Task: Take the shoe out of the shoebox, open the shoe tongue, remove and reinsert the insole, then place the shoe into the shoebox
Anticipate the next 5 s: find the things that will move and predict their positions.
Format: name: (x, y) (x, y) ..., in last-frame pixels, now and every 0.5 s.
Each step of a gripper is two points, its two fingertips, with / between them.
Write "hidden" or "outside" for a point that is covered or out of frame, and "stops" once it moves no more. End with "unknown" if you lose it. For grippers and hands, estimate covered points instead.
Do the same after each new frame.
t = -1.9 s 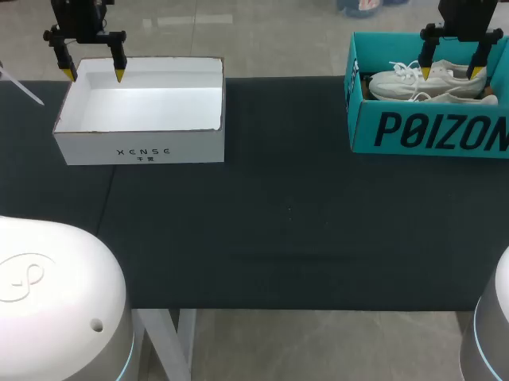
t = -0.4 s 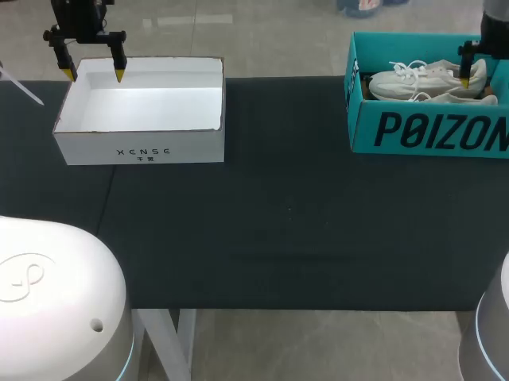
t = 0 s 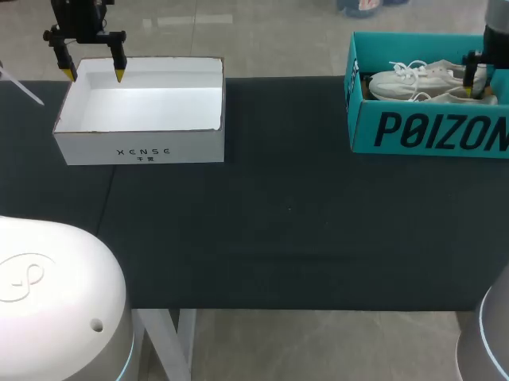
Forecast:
white sneaker: (433, 113) (433, 113) (433, 113) (437, 93) (437, 66) (423, 58) (376, 109) (328, 160) (316, 188) (305, 209) (305, 209)
blue insole: hidden hidden hidden hidden hidden hidden hidden (327, 164) (314, 191) (304, 212) (304, 212)
right gripper: (468, 98)/(507, 102) (467, 112)/(507, 117) (484, 119)/(493, 121) (497, 99)/(505, 101) (500, 67)/(507, 69) (492, 59)/(500, 61) (446, 106)/(454, 108) (400, 154)/(408, 156) (385, 184)/(393, 186) (360, 208)/(380, 206) (359, 196)/(401, 177)

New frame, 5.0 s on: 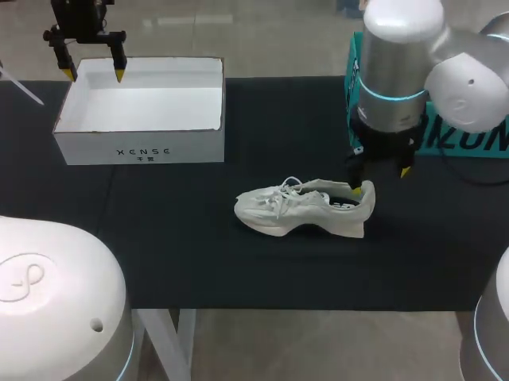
left gripper: (74, 81)/(119, 82) (74, 81)/(119, 82) (74, 81)/(119, 82) (74, 81)/(119, 82) (74, 81)/(119, 82) (74, 81)/(119, 82) (74, 81)/(119, 82) (74, 81)/(119, 82) (86, 83)/(131, 84) (147, 92)/(192, 95) (173, 95)/(217, 99)
right gripper: (359, 196)/(401, 177) (367, 198)/(395, 171) (377, 192)/(392, 159) (388, 192)/(389, 152) (387, 206)/(385, 167) (373, 215)/(374, 178) (357, 220)/(359, 182) (347, 223)/(350, 186) (346, 223)/(349, 187) (348, 224)/(351, 188) (351, 224)/(354, 188)

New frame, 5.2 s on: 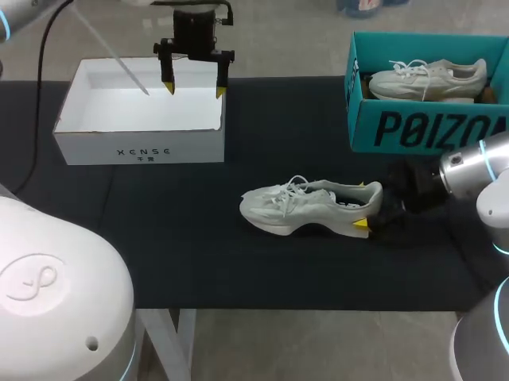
left gripper: (173, 94)/(217, 98) (207, 112)/(253, 110) (239, 142)/(287, 136) (261, 155)/(308, 156) (283, 167)/(328, 174) (301, 178)/(344, 192) (292, 177)/(332, 191) (283, 177)/(323, 188) (296, 182)/(306, 184) (271, 182)/(274, 182) (252, 182)/(267, 184)

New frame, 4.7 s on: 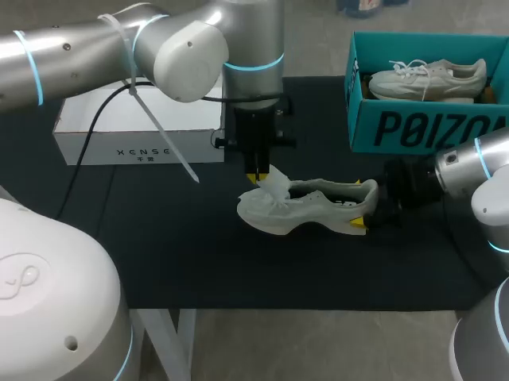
left gripper: (255, 184)/(259, 184) (249, 181)/(273, 185) (244, 174)/(282, 184) (254, 156)/(283, 177) (307, 155)/(315, 169) (317, 162)/(329, 169) (326, 180)/(337, 186) (333, 193)/(343, 198) (331, 196)/(336, 208) (323, 196)/(323, 216) (320, 197)/(319, 219)

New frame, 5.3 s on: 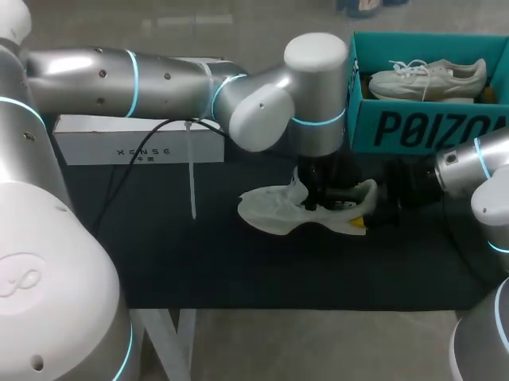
blue insole: (306, 210) (306, 209) (306, 208) (306, 206) (308, 201) (316, 190) (328, 174) (338, 161) (346, 149) (356, 141) (371, 146)
left gripper: (320, 198)/(319, 219) (317, 201)/(317, 222) (314, 204)/(314, 225) (316, 203)/(316, 216) (321, 193)/(321, 200) (328, 175)/(329, 180) (336, 155)/(338, 159) (344, 139)/(346, 143) (351, 130)/(352, 134) (358, 123)/(359, 127) (364, 127)/(366, 133)

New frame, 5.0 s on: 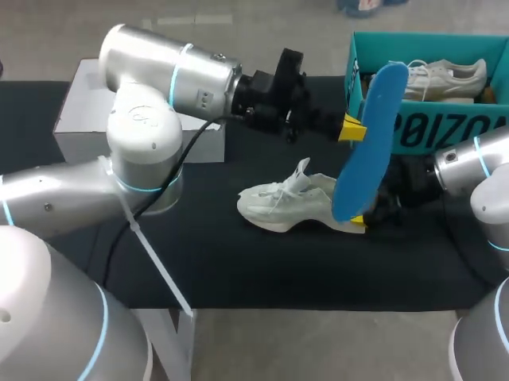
blue insole: (371, 146) (378, 169) (349, 184) (322, 192) (311, 192) stops
left gripper: (364, 127)/(366, 133) (365, 148)/(367, 153) (336, 161)/(338, 168) (307, 169)/(310, 175) (296, 169)/(298, 175) stops
right gripper: (348, 220)/(352, 183) (348, 220)/(352, 183) (348, 220)/(352, 183) (348, 221)/(351, 184) (348, 225)/(350, 184) (353, 226)/(355, 185) (355, 216)/(356, 178) (350, 209)/(347, 174) (353, 204)/(347, 171) (361, 201)/(355, 169) (368, 201)/(362, 170)

